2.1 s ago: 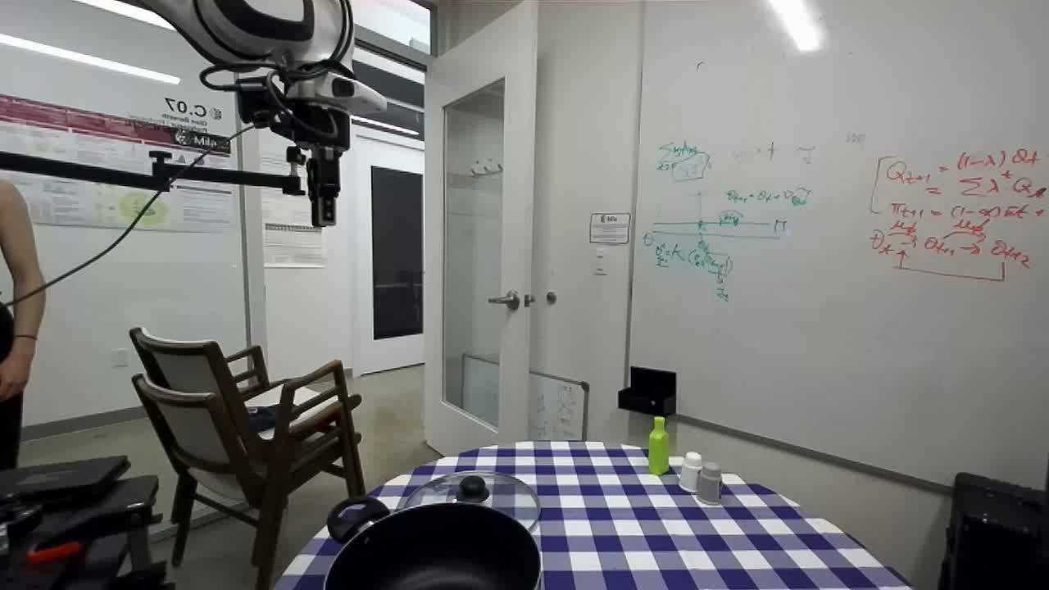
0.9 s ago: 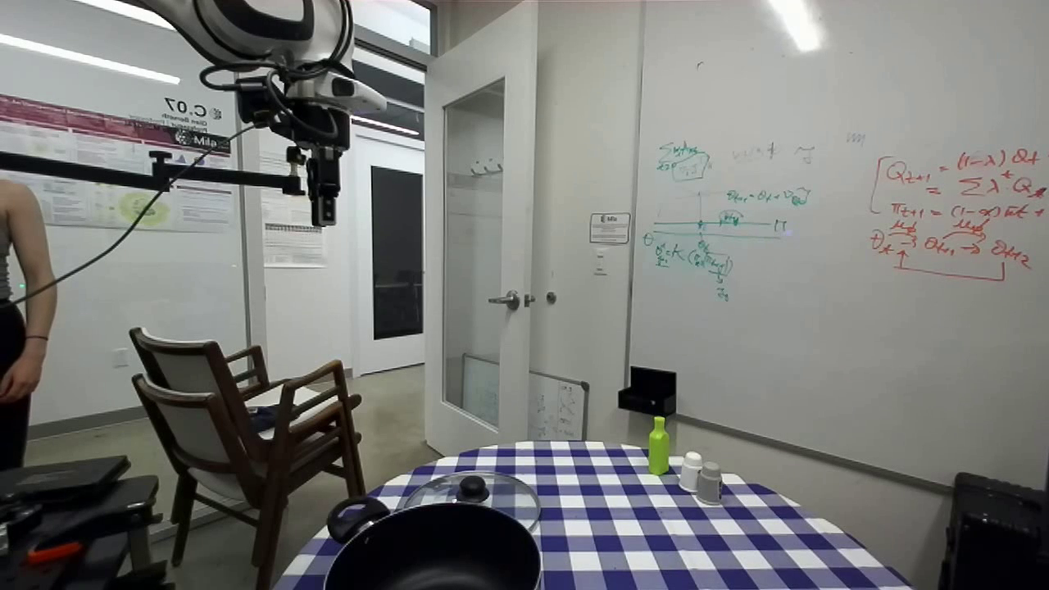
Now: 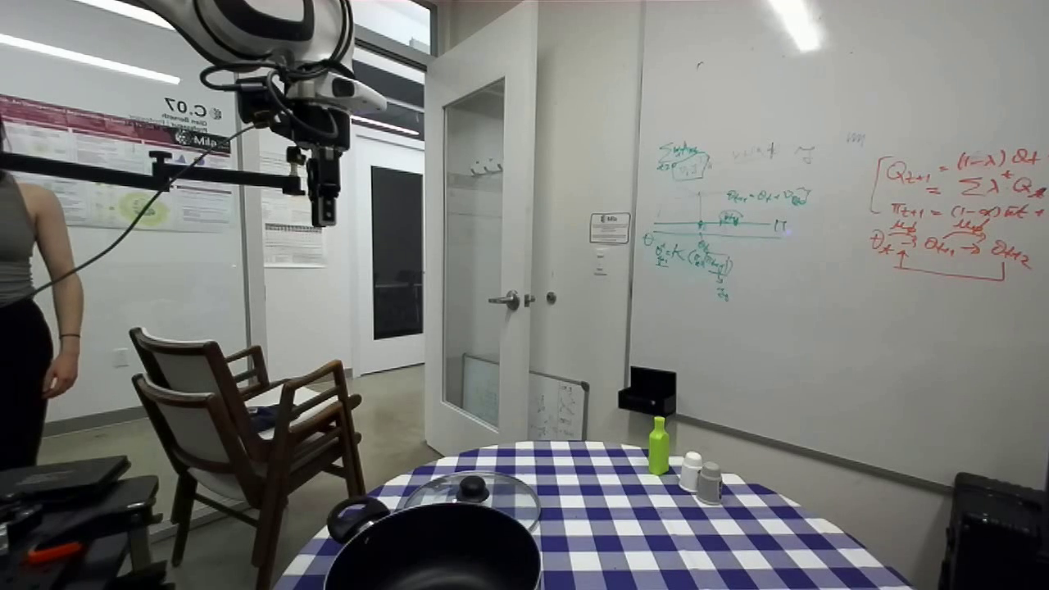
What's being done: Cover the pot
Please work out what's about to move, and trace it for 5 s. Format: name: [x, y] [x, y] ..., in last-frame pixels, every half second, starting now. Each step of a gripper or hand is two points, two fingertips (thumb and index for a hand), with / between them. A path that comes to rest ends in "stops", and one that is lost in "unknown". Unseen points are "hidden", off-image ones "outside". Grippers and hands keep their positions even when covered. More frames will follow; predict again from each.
human hand on the right: [46, 385]/[46, 398] [16, 393]/[18, 405] outside outside outside outside outside outside outside outside outside
human hand on the left: outside outside [2, 364]/[5, 374] [5, 380]/[13, 388] outside outside [5, 438]/[15, 447] [10, 439]/[23, 448] [22, 440]/[38, 448] [22, 444]/[38, 452] [12, 449]/[26, 456]
gripper: [331, 226]/[323, 228] [357, 264]/[342, 265] [408, 346]/[373, 342] [444, 397]/[407, 389] [469, 425]/[433, 415] [481, 457]/[445, 446] [482, 480]/[446, 467] [476, 490]/[441, 475] [475, 489]/[440, 475] [488, 483]/[453, 471] [507, 484]/[471, 473]

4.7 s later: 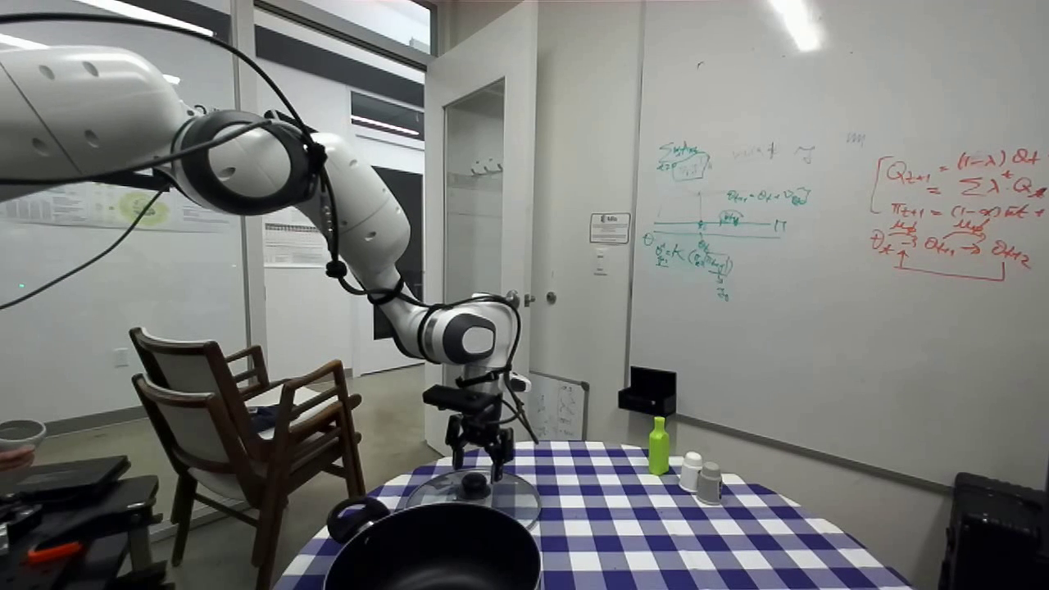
glass lid with black knob: [470, 500] [470, 500] [468, 501] [467, 502] [468, 502] [472, 495] [477, 481] [493, 429] [527, 403] [566, 405] [552, 396]
gripper: [494, 483]/[459, 471] [515, 485]/[479, 475] [510, 492]/[474, 481] [500, 497]/[464, 485] [488, 498]/[463, 490] [484, 498]/[464, 491] [492, 471]/[473, 465] [498, 403]/[479, 399] [537, 385]/[517, 383] [578, 384]/[556, 382] [565, 371]/[543, 369]

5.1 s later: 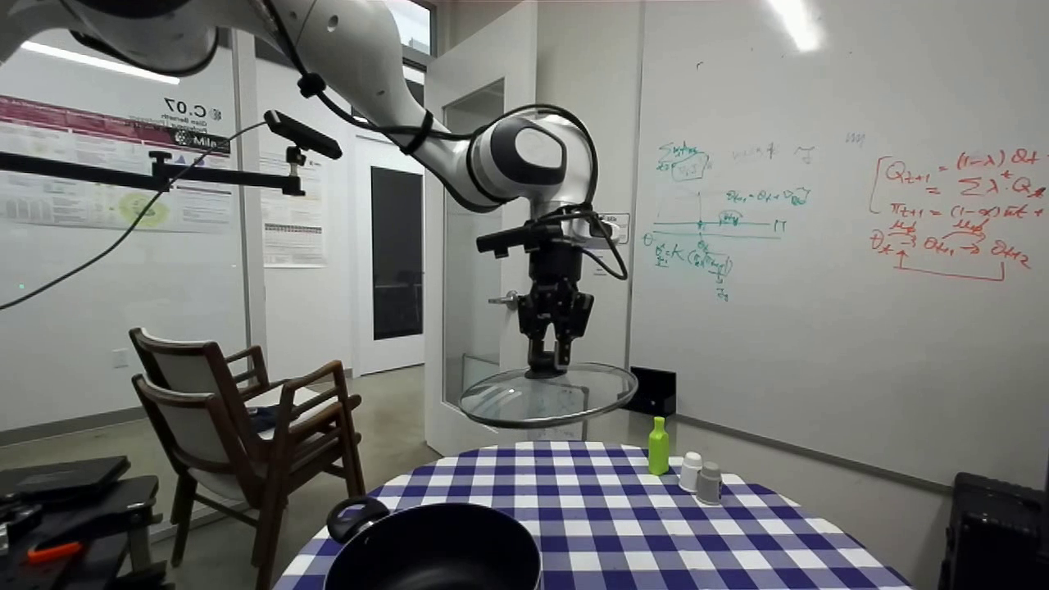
glass lid with black knob: [549, 395] [512, 426] [475, 457] [444, 486] [437, 509] [429, 533] [422, 551] [432, 545] [441, 538] [434, 550] [429, 556]
gripper: [561, 370]/[538, 368] [515, 401]/[495, 396] [460, 452]/[447, 443] [457, 458]/[446, 448] [459, 475]/[449, 464] [438, 506]/[430, 493] [433, 525]/[426, 510] [442, 520]/[433, 506] [453, 510]/[445, 495] [447, 522]/[440, 506] [442, 535]/[437, 518]

